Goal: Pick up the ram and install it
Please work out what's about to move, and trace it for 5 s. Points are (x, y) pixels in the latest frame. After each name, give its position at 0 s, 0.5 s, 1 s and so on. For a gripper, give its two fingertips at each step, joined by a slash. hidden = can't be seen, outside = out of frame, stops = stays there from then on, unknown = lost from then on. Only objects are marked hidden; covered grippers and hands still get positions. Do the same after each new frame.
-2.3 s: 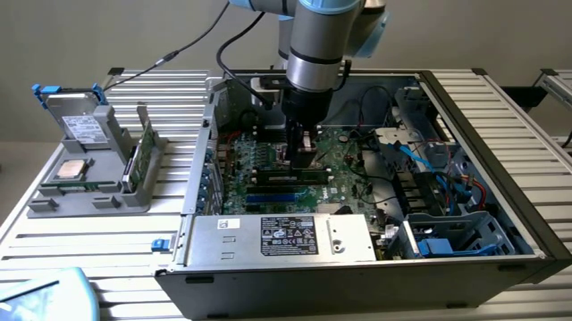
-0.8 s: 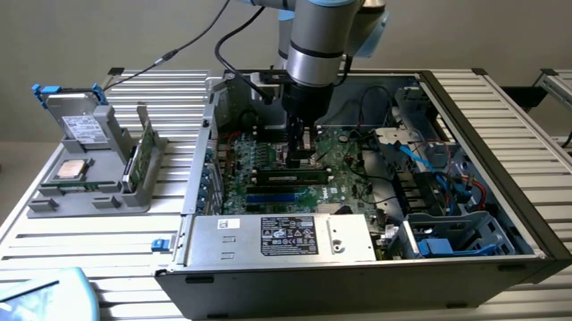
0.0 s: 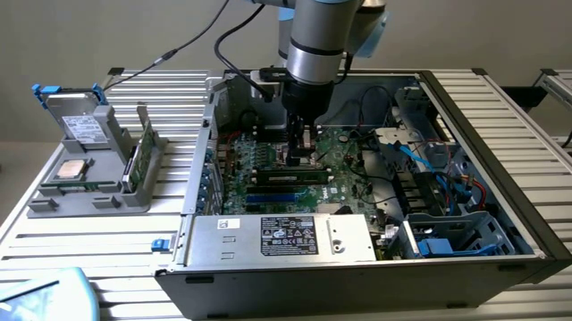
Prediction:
gripper: (292, 163)/(292, 163) (296, 163)/(296, 163) (304, 163)/(304, 163) (307, 164)/(307, 164) (309, 165)/(309, 165) (311, 166)/(311, 166) stops

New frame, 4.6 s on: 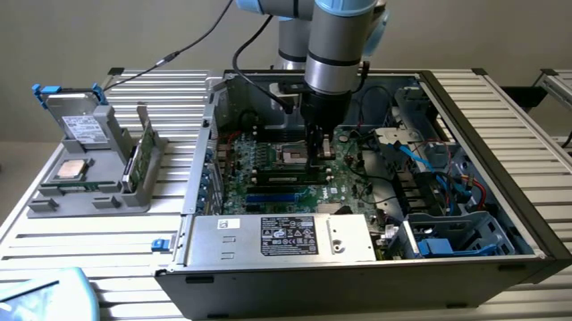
gripper: (311, 171)/(311, 171) (310, 170)/(310, 170) (303, 170)/(303, 170) (296, 170)/(296, 170) (290, 171)/(290, 171) (289, 173)/(289, 173) (289, 171)/(289, 171) (292, 168)/(292, 169) (296, 169)/(296, 169) stops

